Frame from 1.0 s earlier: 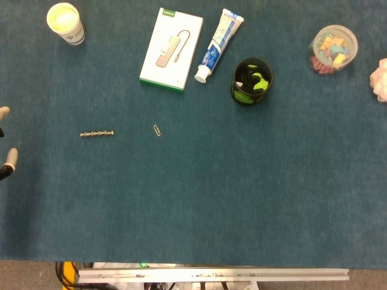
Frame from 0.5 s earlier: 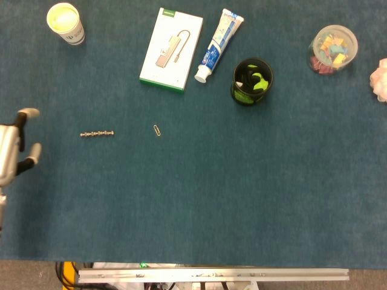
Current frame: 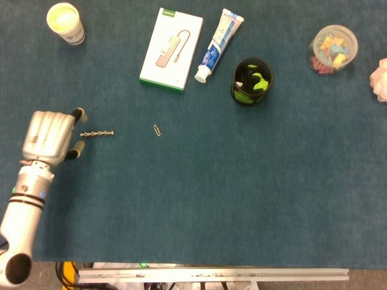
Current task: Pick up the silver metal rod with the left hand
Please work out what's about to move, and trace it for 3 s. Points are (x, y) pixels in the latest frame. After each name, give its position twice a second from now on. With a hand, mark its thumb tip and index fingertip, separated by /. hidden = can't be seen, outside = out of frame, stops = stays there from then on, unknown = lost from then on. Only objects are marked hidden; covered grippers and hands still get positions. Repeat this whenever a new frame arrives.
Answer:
left robot hand: (82, 143)/(85, 119) (94, 142)/(95, 125) (93, 140)/(93, 127) (92, 139)/(91, 128) (92, 138)/(91, 130) (91, 136)/(90, 130) (90, 134)/(89, 128)

